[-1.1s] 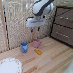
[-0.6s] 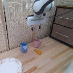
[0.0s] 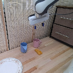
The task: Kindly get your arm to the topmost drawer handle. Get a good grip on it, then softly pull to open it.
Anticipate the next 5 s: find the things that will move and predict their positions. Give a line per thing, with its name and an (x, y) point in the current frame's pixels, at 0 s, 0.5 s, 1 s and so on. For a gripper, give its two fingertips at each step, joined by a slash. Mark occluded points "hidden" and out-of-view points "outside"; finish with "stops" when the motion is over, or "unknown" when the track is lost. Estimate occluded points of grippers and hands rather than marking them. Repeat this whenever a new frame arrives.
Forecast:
gripper: (42, 26)/(36, 28) (46, 26)/(40, 29) (47, 24)/(41, 28) (49, 22)/(43, 28) (50, 23)/(45, 29) (52, 22)/(48, 28) (59, 18)/(55, 24) (66, 14)/(61, 21) (72, 14)/(67, 21) (72, 16)/(69, 22) (69, 18)/(69, 19)

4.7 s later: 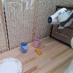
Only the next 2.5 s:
brown fabric drawer: (66, 18) (66, 18) (65, 18) (64, 19) (62, 21) (61, 22)
gripper: (71, 18)/(69, 22) (69, 18)/(69, 19) (66, 19)/(66, 20) (64, 20)/(63, 21) (59, 21)/(59, 22) (58, 22)/(57, 23)

